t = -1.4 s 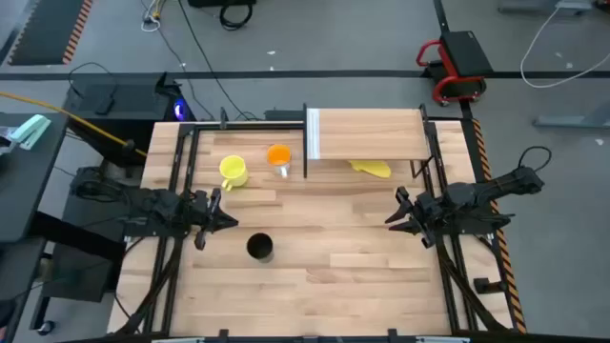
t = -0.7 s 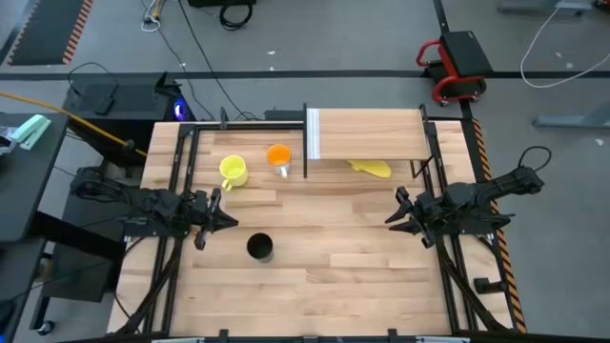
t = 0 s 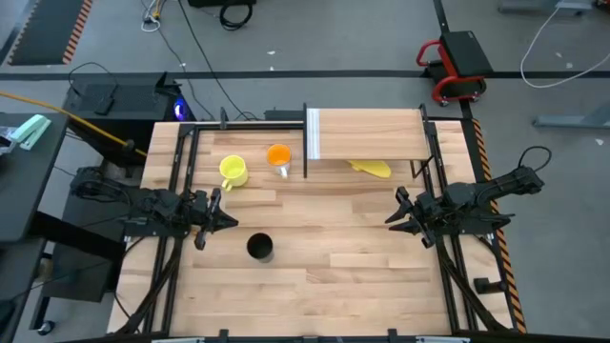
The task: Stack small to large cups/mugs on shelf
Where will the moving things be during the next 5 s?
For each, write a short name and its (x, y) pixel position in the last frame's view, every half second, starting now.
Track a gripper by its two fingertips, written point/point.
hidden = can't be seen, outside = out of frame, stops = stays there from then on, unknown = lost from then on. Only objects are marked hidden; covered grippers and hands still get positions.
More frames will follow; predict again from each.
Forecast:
robot's left gripper: (238, 223)/(238, 224) (238, 223)/(238, 224) (238, 222)/(238, 224) (235, 215)/(235, 216) (232, 211)/(231, 213) (232, 211)/(231, 213) (233, 206)/(232, 207) (232, 215)/(231, 215) (238, 225)/(238, 225) (234, 244)/(234, 244) (237, 247)/(237, 247)
robot's right gripper: (388, 228)/(385, 222) (388, 228)/(385, 222) (389, 227)/(386, 221) (443, 191)/(436, 185) (470, 159)/(462, 153) (432, 148)/(426, 140) (354, 164)/(354, 157) (318, 193)/(320, 189) (292, 225)/(296, 220) (277, 230)/(280, 224) (273, 232)/(277, 226)

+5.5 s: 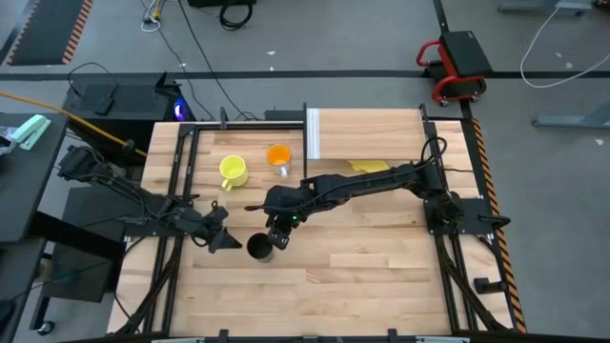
tall black cup: (260, 248) (260, 248) (269, 250) (284, 250) (294, 248) (298, 246) (300, 245) (302, 244) (321, 220) (340, 195) (360, 155)
robot's left gripper: (242, 247)/(242, 247) (246, 244)/(247, 246) (258, 251)/(259, 254) (274, 259)/(275, 263) (286, 260)/(288, 264) (288, 259)/(290, 262) (289, 255)/(291, 259) stops
robot's right gripper: (270, 233)/(273, 227) (270, 234)/(274, 228) (276, 236)/(280, 229) (292, 248)/(295, 241) (303, 243)/(306, 237) (304, 236)/(306, 231) (309, 239)/(311, 233) (310, 238)/(312, 234) (320, 232)/(320, 232) (353, 194)/(353, 194) (374, 141)/(374, 141)

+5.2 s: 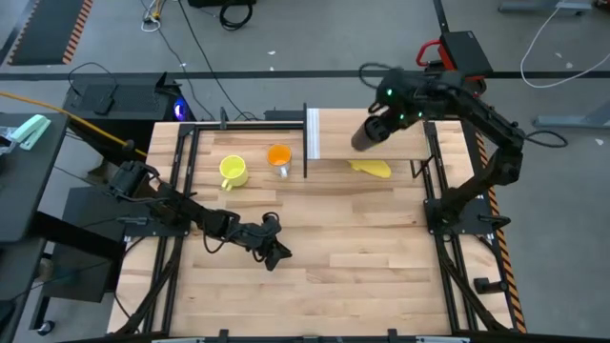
tall black cup: (368, 134) (385, 118) (398, 118) (404, 126) stops
robot's left gripper: (291, 253)/(292, 255) (291, 253)/(292, 255) (292, 250)/(293, 252) (293, 243)/(294, 244) (293, 243)/(294, 245) (294, 243)/(294, 244) (294, 243)/(294, 244) (294, 243)/(294, 244) (295, 238)/(296, 239) (297, 230)/(297, 231) (286, 189)/(286, 189)
robot's right gripper: (383, 124)/(383, 124) (406, 103)/(406, 103) (410, 116)/(410, 116) (419, 119)/(419, 119) (417, 119)/(419, 118) (415, 120)/(421, 118) (417, 114)/(425, 111) (424, 111)/(432, 111) (416, 130)/(421, 129) (373, 168)/(376, 165) (346, 200)/(348, 197)

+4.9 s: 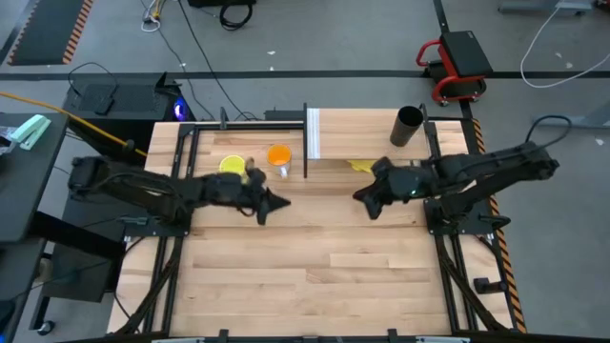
yellow mug: (234, 171) (234, 171) (234, 171) (234, 171) (235, 173) (242, 180) (256, 189) (271, 199) (286, 212) (300, 225) (300, 225)
robot's left gripper: (290, 200)/(290, 201) (257, 152)/(258, 152) (228, 140)/(229, 140) (218, 143)/(218, 143) (226, 156)/(226, 156) (234, 166)/(235, 166) (243, 177)/(244, 177) (266, 190)/(267, 190) (283, 202)/(284, 203) (287, 218)/(287, 218) (288, 206)/(288, 206)
robot's right gripper: (352, 197)/(355, 194) (331, 206)/(332, 205) (322, 210)/(322, 210) (318, 211)/(318, 211) (317, 210)/(317, 210) (316, 205)/(316, 205) (316, 197)/(316, 197) (319, 201)/(319, 201) (321, 202)/(321, 202) (325, 207)/(325, 207) (327, 212)/(327, 212)

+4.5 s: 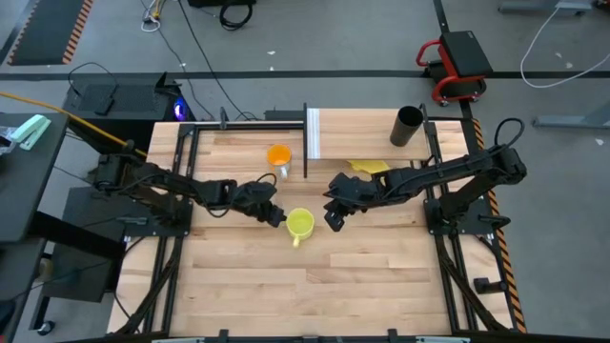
white mug with orange interior: (279, 159) (279, 159) (279, 159) (279, 159) (279, 159) (280, 160) (280, 160) (280, 161) (280, 162) (285, 169) (289, 176)
robot's left gripper: (287, 218)/(287, 218) (288, 206)/(288, 206) (270, 165)/(270, 165) (252, 141)/(252, 141) (265, 146)/(265, 146) (281, 140)/(281, 140) (281, 142)/(281, 142) (278, 145)/(279, 145) (277, 148)/(277, 148) (282, 155)/(282, 155) (287, 165)/(287, 165)
robot's right gripper: (325, 207)/(325, 207) (327, 212)/(327, 212) (327, 217)/(327, 216) (322, 205)/(323, 205) (322, 204)/(322, 204) (324, 204)/(324, 204) (326, 204)/(326, 204) (326, 206)/(326, 206) (326, 205)/(326, 205) (321, 192)/(322, 191) (309, 200)/(310, 199)

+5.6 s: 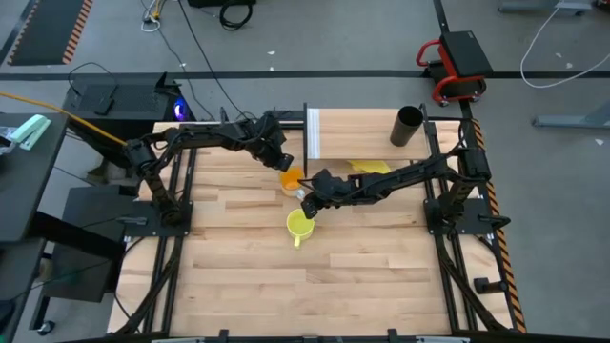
robot's left gripper: (288, 169)/(289, 170) (290, 172)/(290, 172) (291, 175)/(291, 175) (293, 180)/(294, 180) (293, 177)/(294, 178) (291, 175)/(292, 175) (263, 192)/(263, 192) (266, 200)/(266, 200) (276, 212)/(276, 212) (287, 215)/(288, 215) (295, 217)/(295, 217)
robot's right gripper: (304, 199)/(307, 197) (304, 196)/(307, 195) (304, 199)/(306, 198) (304, 205)/(307, 204) (310, 202)/(312, 201) (315, 210)/(316, 209) (324, 218)/(324, 218) (323, 218)/(323, 218) (318, 208)/(318, 208) (315, 211)/(315, 211) (313, 214)/(313, 214)

